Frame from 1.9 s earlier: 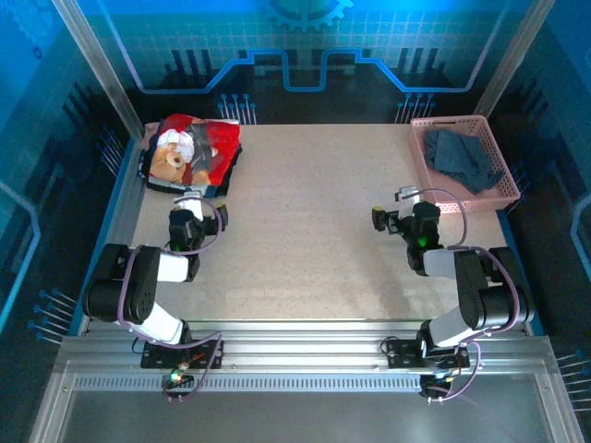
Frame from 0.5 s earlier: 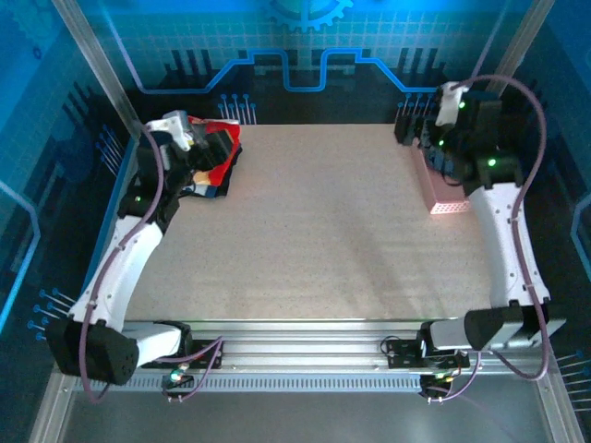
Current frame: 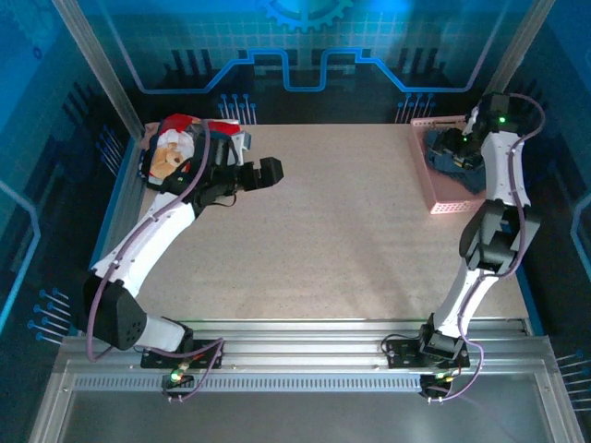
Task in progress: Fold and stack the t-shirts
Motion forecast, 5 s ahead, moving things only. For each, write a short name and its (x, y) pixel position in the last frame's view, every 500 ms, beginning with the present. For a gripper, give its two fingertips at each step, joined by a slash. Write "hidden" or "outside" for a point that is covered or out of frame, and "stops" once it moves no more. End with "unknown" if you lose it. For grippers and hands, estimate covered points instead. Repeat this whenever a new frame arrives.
dark blue t-shirt: (461, 159) (461, 159) (461, 159) (458, 154) (445, 132) (431, 109) (375, 156) (320, 210) (311, 223) stops
robot's left gripper: (252, 176)/(280, 170) (247, 188)/(275, 182) (243, 191)/(272, 184) (241, 191)/(271, 184) (241, 180)/(271, 173) (243, 147)/(273, 141) (241, 141)/(268, 137) (213, 178)/(243, 173) (236, 261)/(264, 253) (263, 297)/(284, 291) (275, 299)/(285, 296)
robot's right gripper: (436, 150)/(454, 161) (431, 154)/(444, 160) (432, 162)/(442, 165) (438, 162)/(439, 162) (457, 81)/(458, 81) outside outside (297, 114)/(310, 126) (357, 248)/(384, 251) (337, 264)/(355, 262) (337, 252)/(345, 251)

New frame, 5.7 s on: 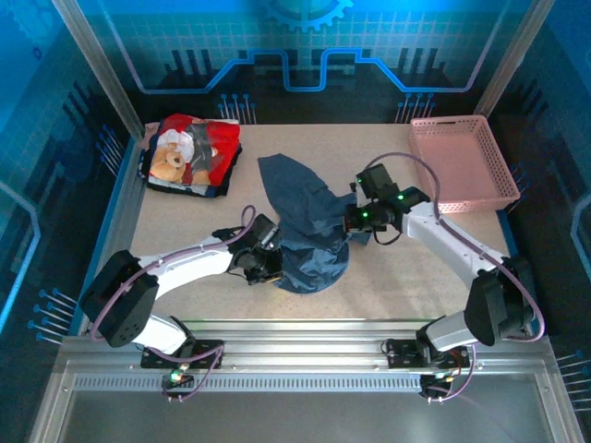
dark blue t-shirt: (311, 223) (311, 222) (311, 222) (311, 222) (317, 214) (317, 214) (311, 224) (304, 233) (299, 235) stops
robot's left gripper: (278, 276)/(279, 276) (271, 262)/(277, 259) (271, 288)/(284, 285) (273, 288)/(281, 287) (288, 267)/(289, 267) (219, 131)/(219, 131) (182, 115)/(182, 115) (201, 152)/(201, 152) (210, 186)/(210, 186) (224, 202)/(224, 202) (222, 204)/(223, 204)
robot's right gripper: (348, 224)/(349, 224) (363, 212)/(363, 212) (360, 211)/(361, 211) (360, 210)/(361, 210) (359, 205)/(360, 205) (413, 104)/(413, 104) (431, 94)/(431, 94) (411, 133)/(411, 134) (385, 170)/(399, 182) (377, 254)/(386, 261) (379, 255)/(385, 259)

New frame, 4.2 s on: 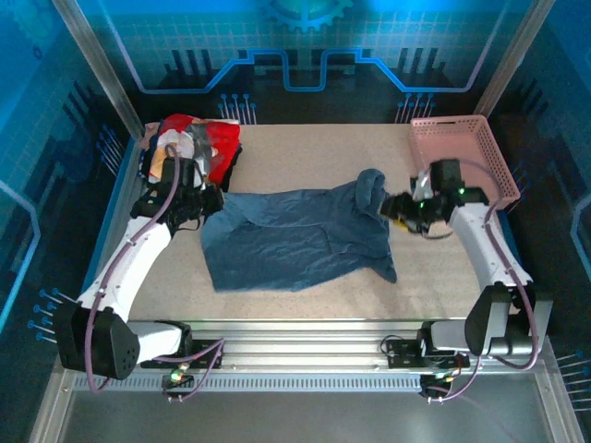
dark blue t-shirt: (298, 234) (298, 234) (298, 234) (291, 216) (317, 184) (336, 180) (320, 187) (304, 200) stops
robot's left gripper: (219, 197)/(219, 197) (223, 204)/(223, 203) (222, 204)/(222, 204) (210, 164)/(210, 164) (157, 72)/(158, 72) (138, 72)/(138, 72) (202, 79)/(202, 79) (185, 85)/(212, 73) (172, 188)/(201, 173) (184, 259)/(208, 238) (175, 249)/(194, 227)
robot's right gripper: (381, 214)/(394, 222) (377, 253)/(385, 259) (382, 248)/(383, 248) (402, 163)/(402, 163) (474, 88)/(474, 89) (508, 48)/(508, 48) (448, 37)/(448, 38) (385, 59)/(400, 79) (347, 198)/(370, 207) (351, 296)/(370, 304) (357, 295)/(370, 301)

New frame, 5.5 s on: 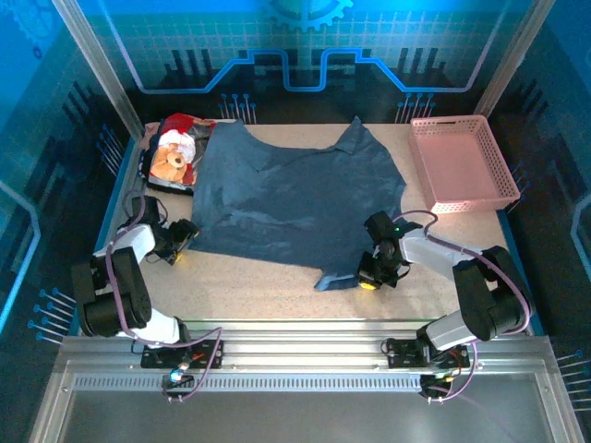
dark blue t-shirt: (301, 203) (301, 202) (302, 202) (302, 201) (302, 219) (305, 218) (309, 218) stops
robot's left gripper: (181, 252)/(195, 234) (185, 248)/(185, 248) (183, 234)/(183, 234) (183, 252)/(184, 252) (179, 262)/(179, 261) (183, 251)/(183, 251) (187, 236)/(188, 236) (190, 238)/(195, 232) (224, 216)/(241, 202) (243, 246)/(258, 234) (222, 256)/(236, 244)
robot's right gripper: (364, 285)/(365, 285) (370, 276)/(371, 276) (399, 273)/(400, 274) (420, 274)/(420, 274) (429, 281)/(430, 281) (418, 243)/(419, 244) (415, 216)/(415, 216) (410, 205)/(411, 205) (392, 174)/(409, 183) (398, 258)/(412, 267) (407, 261)/(420, 270)

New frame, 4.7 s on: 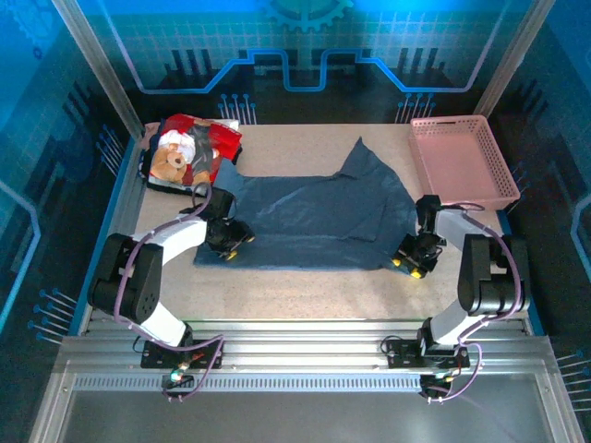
dark blue t-shirt: (310, 217) (310, 217) (310, 218) (309, 218) (309, 217) (310, 216) (310, 216) (311, 216) (319, 231) (326, 246) (326, 248)
robot's left gripper: (235, 251)/(249, 240) (221, 256)/(237, 244) (265, 207)/(286, 200) (262, 211)/(285, 209) (249, 227)/(274, 225) (243, 256)/(268, 251) (227, 257)/(251, 245) (225, 255)/(240, 246) (222, 281)/(236, 272) (232, 298)/(248, 288) (205, 247)/(227, 228)
robot's right gripper: (398, 264)/(412, 273) (409, 256)/(423, 266) (373, 231)/(386, 240) (366, 234)/(373, 239) (363, 221)/(364, 221) (339, 197)/(350, 205) (383, 191)/(398, 205) (383, 246)/(388, 250) (389, 270)/(397, 273) (409, 281)/(418, 286) (407, 242)/(421, 251)

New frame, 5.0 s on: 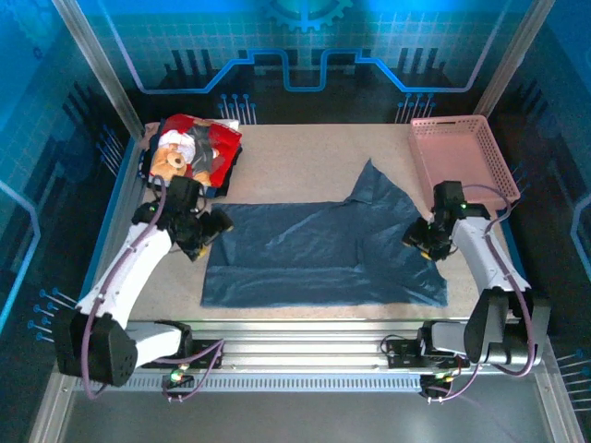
robot's left gripper: (206, 249)/(228, 229) (206, 216)/(222, 206) (213, 214)/(223, 208) (218, 212)/(219, 212) (225, 213)/(225, 213) (226, 212)/(226, 212) (227, 211)/(228, 210) (227, 212)/(227, 212) (219, 202)/(219, 201) (213, 206)/(223, 201) (211, 209)/(223, 204)
robot's right gripper: (407, 243)/(421, 252) (385, 205)/(405, 215) (377, 180)/(392, 189) (373, 164)/(386, 173) (370, 164)/(380, 172) (367, 155)/(376, 162) (366, 155)/(372, 161) (367, 160)/(368, 160) (383, 136)/(384, 136) (384, 150)/(384, 150) (384, 149)/(384, 149)

